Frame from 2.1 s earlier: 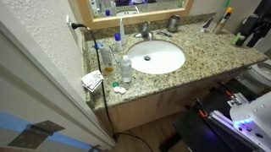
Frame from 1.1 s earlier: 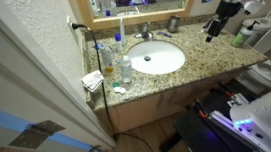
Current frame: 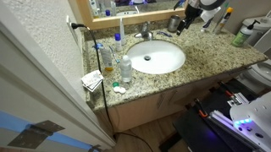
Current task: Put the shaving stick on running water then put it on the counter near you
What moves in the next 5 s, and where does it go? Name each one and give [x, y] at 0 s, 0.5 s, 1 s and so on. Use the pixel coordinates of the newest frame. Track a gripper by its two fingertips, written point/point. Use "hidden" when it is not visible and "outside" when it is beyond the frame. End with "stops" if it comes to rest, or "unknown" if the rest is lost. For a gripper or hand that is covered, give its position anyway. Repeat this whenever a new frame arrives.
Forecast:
purple razor: [164, 34] [164, 34] [164, 34] [164, 34] [164, 34] [164, 35] [162, 36] [169, 33] [169, 25] [172, 31] [174, 38]
gripper: [186, 28]/[179, 35] [179, 22]/[173, 30] [176, 20]/[171, 28] [173, 28]/[168, 36] [167, 31]/[163, 39] [165, 35]/[162, 40] [164, 37]/[163, 39] [171, 33]/[170, 34] [171, 26]/[170, 27] [177, 31]/[177, 32] [176, 39]/[176, 40]

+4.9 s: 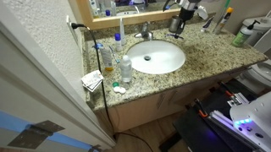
purple razor: [175, 36] [167, 45] [163, 46] [161, 44] [160, 43] [159, 43] [159, 43] [159, 42] [159, 42] [158, 43] [160, 41]
gripper: [176, 37]/[176, 38] [168, 49]/[168, 50] [165, 47]/[165, 48] [164, 45]/[163, 46] [162, 44]/[162, 45] stops

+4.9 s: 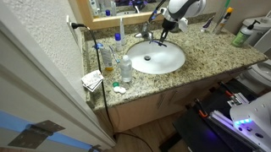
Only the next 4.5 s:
purple razor: [158, 43] [170, 37] [186, 29] [200, 28] [219, 38] [230, 46] [226, 48] [224, 52] [224, 57] [224, 60]
gripper: [160, 44]/[160, 45] [171, 36]/[171, 37] [197, 25]/[198, 26] [199, 26]/[200, 27] [227, 37]/[229, 37] [234, 51]/[236, 52] [228, 47]/[229, 49] [227, 51]/[228, 52] [226, 58]/[227, 60] [225, 56]/[229, 61]

